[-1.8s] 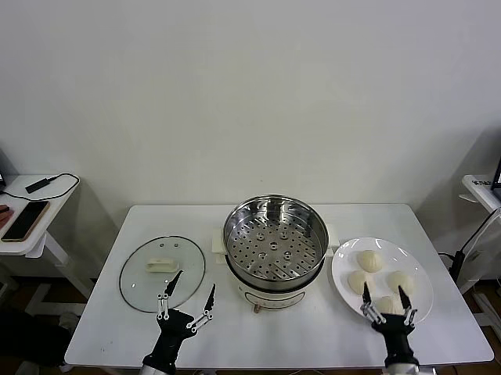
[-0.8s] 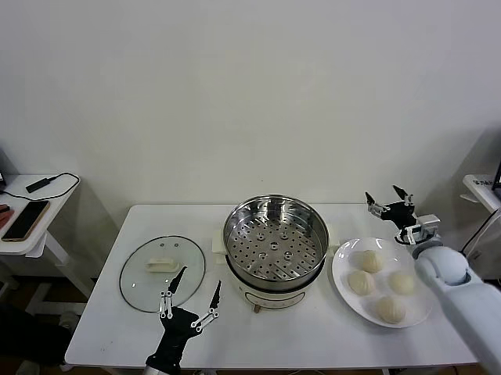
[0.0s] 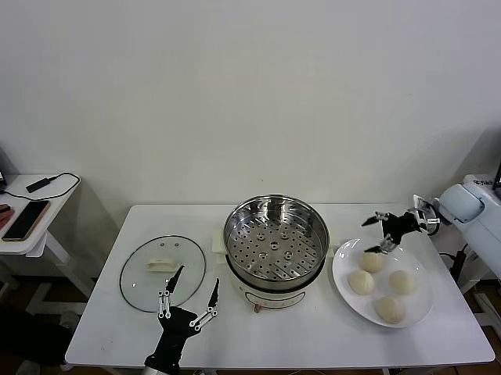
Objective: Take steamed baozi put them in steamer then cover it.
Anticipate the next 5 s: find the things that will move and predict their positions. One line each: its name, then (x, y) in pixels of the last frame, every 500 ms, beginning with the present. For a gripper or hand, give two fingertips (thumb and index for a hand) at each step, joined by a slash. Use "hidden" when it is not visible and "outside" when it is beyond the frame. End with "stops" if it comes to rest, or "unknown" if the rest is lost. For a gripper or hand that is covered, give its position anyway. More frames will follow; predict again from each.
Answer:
white baozi: (370, 261) (370, 261) (370, 261) (368, 249) (365, 234) (320, 202) (287, 208) (273, 219) (270, 222) stops
robot's left gripper: (181, 267)/(218, 280) (178, 267)/(215, 280) (178, 269)/(215, 282) (177, 269)/(214, 281) (179, 264)/(217, 278) (179, 264)/(217, 278) (175, 262)/(214, 275) (173, 262)/(211, 274) (172, 262)/(210, 274) (176, 260)/(214, 273) (178, 261)/(216, 274)
robot's right gripper: (370, 233)/(374, 259) (374, 243)/(383, 268) (370, 247)/(381, 272) (372, 248)/(380, 268) (355, 214)/(370, 234) (306, 193)/(329, 206) (278, 205)/(301, 211) (265, 217)/(288, 221) (263, 214)/(290, 220) (314, 190)/(338, 210) (358, 228)/(373, 254)

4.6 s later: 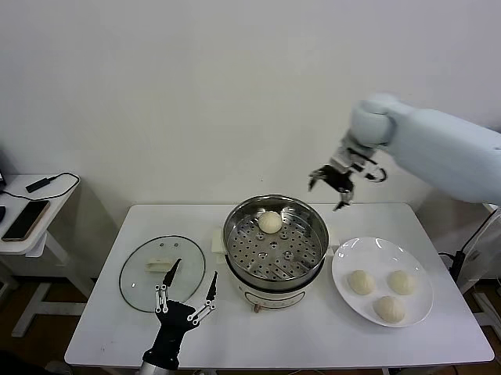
white baozi: (361, 282) (361, 282) (361, 282) (361, 282) (361, 280) (359, 261) (333, 229) (287, 223) (258, 233) (248, 243) (246, 247)
robot's right gripper: (329, 193)/(351, 215) (359, 237)/(374, 263) (363, 259)/(373, 286) (361, 267)/(370, 293) (363, 270)/(370, 293) (362, 245)/(372, 267) (330, 212)/(343, 234) (282, 213)/(293, 234) (257, 223)/(267, 244) (248, 232)/(258, 252) (247, 230)/(259, 256)

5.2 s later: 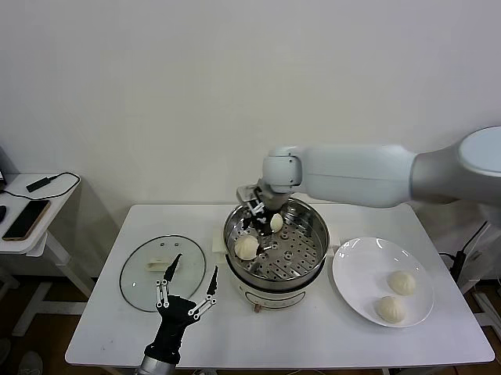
white baozi: (390, 309) (390, 309) (390, 309) (390, 309) (390, 309) (390, 309) (390, 303) (371, 245) (323, 224) (294, 245) (285, 261)
black smartphone: (26, 220) (26, 220) (26, 220) (26, 220) (26, 220) (26, 220) (26, 220) (26, 220) (25, 224) (13, 244) hidden
human hand: outside outside outside outside outside outside outside outside (31, 211)/(48, 212) (12, 244)/(25, 243) outside
robot's right gripper: (255, 225)/(267, 251) (331, 210)/(347, 237) (384, 248)/(400, 276) (386, 280)/(402, 309) (385, 291)/(400, 320) (386, 295)/(398, 320) (387, 289)/(399, 311) (363, 230)/(380, 250) (311, 216)/(335, 229) (284, 244)/(310, 247) (277, 261)/(303, 259)

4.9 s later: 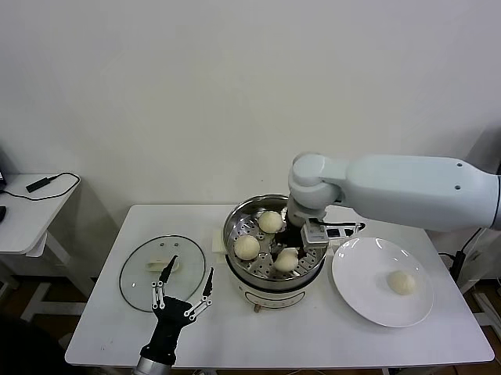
white baozi: (402, 283) (402, 283) (402, 283) (402, 283) (402, 283) (402, 283) (402, 283) (402, 278) (381, 241) (348, 230) (312, 229)
black USB adapter with cable: (38, 185) (38, 185) (38, 185) (38, 185) (38, 185) (38, 185) (40, 188) (21, 168) (7, 174) hidden hidden
human hand: outside outside (4, 195)/(9, 187) outside outside (19, 201)/(45, 190) (38, 186)/(52, 180) (21, 174)/(29, 166) outside outside outside
robot's right gripper: (278, 259)/(303, 258) (273, 267)/(300, 263) (272, 255)/(304, 253) (319, 208)/(347, 227) (391, 223)/(408, 249) (403, 260)/(416, 286) (400, 269)/(412, 296) (401, 269)/(410, 291) (382, 230)/(393, 251) (331, 202)/(343, 224) (308, 215)/(318, 235)

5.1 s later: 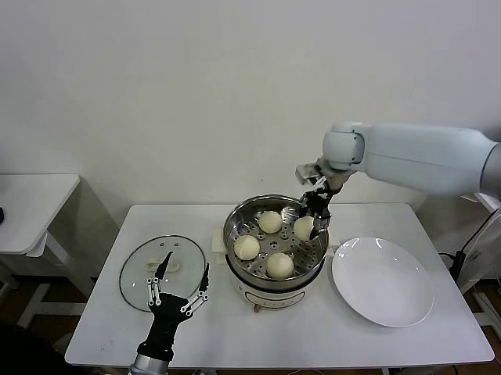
white baozi: (305, 228) (303, 231) (300, 235) stops
robot's left gripper: (170, 253)/(208, 265) (168, 253)/(206, 264) (166, 253)/(205, 264) (165, 248)/(204, 260) (159, 234)/(199, 246) (150, 230)/(186, 242) (159, 251)/(175, 268) (159, 255)/(166, 271) (158, 253)/(162, 269) (159, 247)/(162, 264) (161, 242)/(164, 258)
robot's right gripper: (306, 218)/(316, 238) (300, 225)/(309, 245) (297, 223)/(309, 247) (283, 206)/(293, 234) (290, 145)/(274, 174) (378, 146)/(345, 157) (422, 207)/(387, 207) (431, 234)/(397, 231) (431, 241)/(396, 238) (434, 245)/(399, 241) (433, 246)/(398, 242)

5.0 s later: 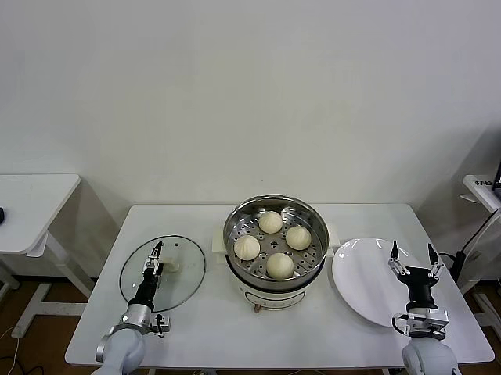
glass lid with cream handle: (162, 273) (162, 273) (162, 273) (158, 272) (153, 251) (185, 227) (233, 229) (253, 232) (266, 235) (278, 237) (276, 238)
robot's left gripper: (161, 242)/(164, 258) (161, 238)/(164, 254) (163, 245)/(164, 253) (160, 246)/(160, 248) (149, 224)/(151, 227) (168, 191)/(170, 194) (226, 194)/(227, 198) (260, 196)/(261, 200) (273, 198)/(273, 202) (279, 202)/(279, 205) (277, 204)/(277, 208)
robot's right gripper: (433, 246)/(398, 242) (432, 243)/(397, 239) (432, 242)/(397, 239) (427, 242)/(392, 239) (423, 238)/(388, 235) (423, 236)/(389, 234) (421, 237)/(387, 235) stops

